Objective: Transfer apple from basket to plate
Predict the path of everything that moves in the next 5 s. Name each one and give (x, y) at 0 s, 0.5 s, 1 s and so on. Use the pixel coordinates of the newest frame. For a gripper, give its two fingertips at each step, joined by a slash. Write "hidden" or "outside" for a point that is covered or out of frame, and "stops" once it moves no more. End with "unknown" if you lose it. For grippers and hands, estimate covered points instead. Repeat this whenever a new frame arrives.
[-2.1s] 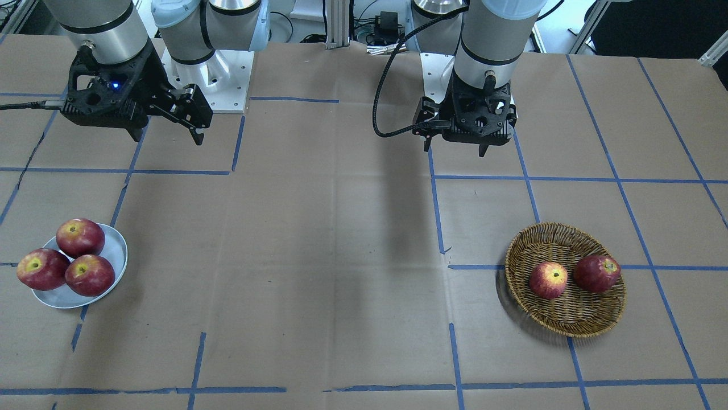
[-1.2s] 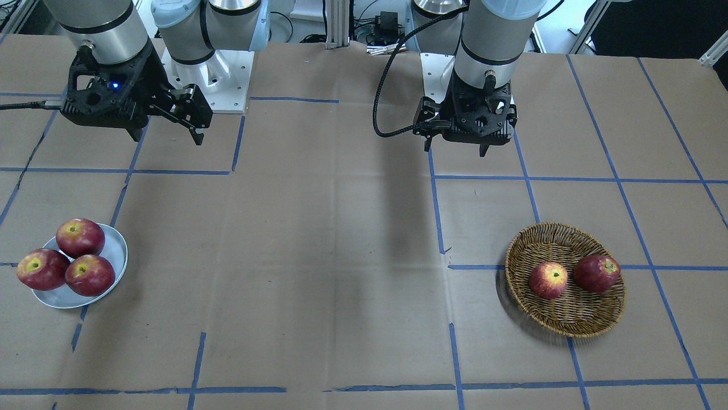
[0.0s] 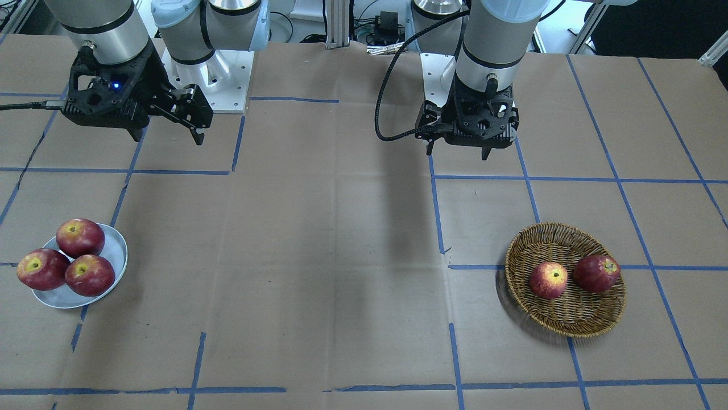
small red-yellow apple: (548, 280) (548, 280) (548, 280) (548, 280) (548, 280) (548, 280) (548, 280) (548, 280) (535, 276) (492, 264) (433, 265)
robot's left gripper: (481, 156)/(432, 152) (491, 160)/(440, 153) (562, 191)/(511, 182) (586, 242)/(538, 231) (587, 274)/(542, 260) (574, 284)/(532, 270) (565, 291)/(527, 279) (557, 292)/(527, 282) (557, 291)/(532, 283) (502, 268)/(476, 263) (414, 256)/(388, 255)

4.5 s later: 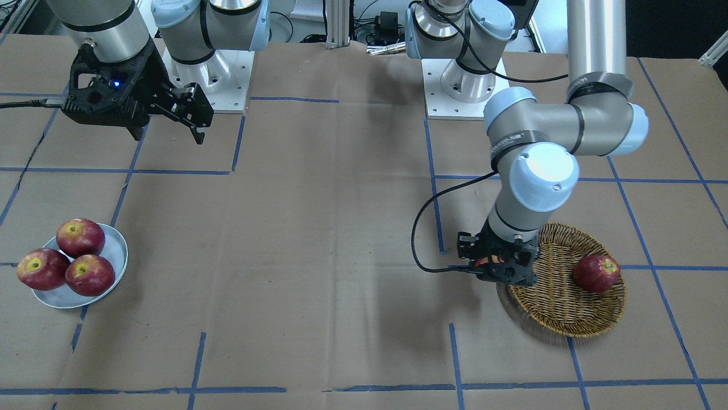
small red-yellow apple: (489, 263) (428, 265) (368, 267) (337, 268) stops
robot's left gripper: (495, 266)/(469, 262) (408, 256)/(382, 256) (357, 270)/(331, 269) (349, 271)/(322, 270) (347, 270)/(319, 269) (353, 270)/(311, 269) (399, 250)/(349, 248) (473, 179)/(418, 175) (487, 155)/(431, 151) stops
robot's right gripper: (199, 140)/(143, 137) (199, 140)/(143, 137) (199, 141)/(143, 137) (200, 141)/(143, 137) (200, 141)/(144, 138) (200, 141)/(144, 138) (199, 140)/(143, 137) (203, 143)/(147, 138) (250, 165)/(197, 159) (317, 206)/(267, 200) (351, 239)/(306, 234)

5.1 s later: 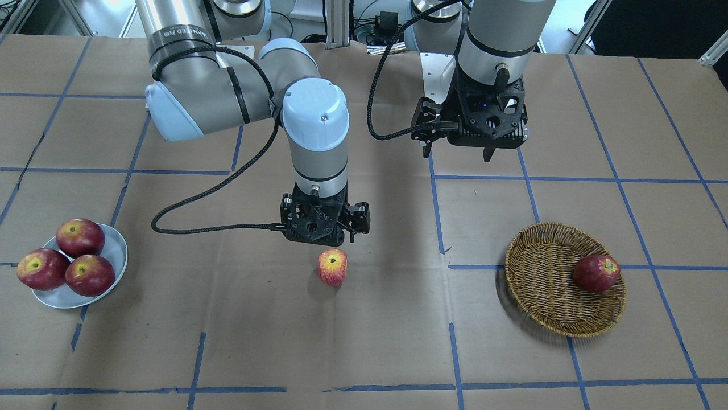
small red-yellow apple: (332, 268) (332, 268) (330, 267) (306, 262) (282, 256) (213, 248) (116, 237) (33, 230) (46, 246) stops
robot's left gripper: (484, 157)/(430, 153) (486, 155)/(431, 152) (491, 155)/(436, 151) (503, 150)/(450, 146) (504, 140)/(450, 136) (503, 134)/(449, 129) stops
robot's right gripper: (353, 243)/(309, 238) (356, 261)/(314, 257) (352, 268)/(314, 264) (346, 273)/(320, 270) (314, 255)/(287, 251) (200, 249)/(169, 247) (81, 231)/(49, 231) (58, 233)/(29, 234) (70, 250)/(42, 251) (72, 255)/(44, 257) (76, 250)/(33, 253)

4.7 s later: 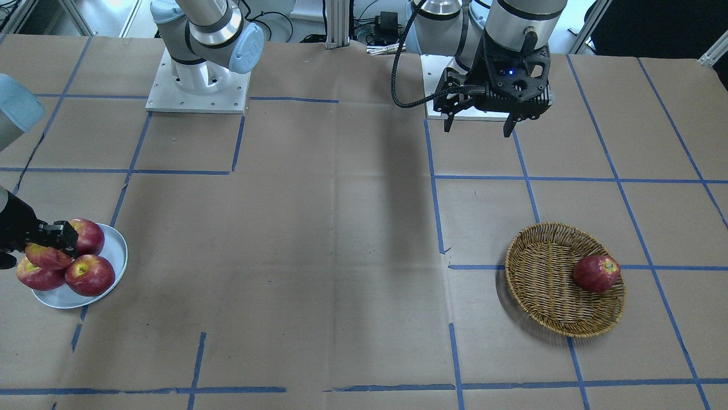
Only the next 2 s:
robot's right gripper: (72, 254)/(44, 256) (76, 245)/(28, 248) (87, 204)/(33, 206) (167, 162)/(114, 159) (213, 143)/(158, 143)

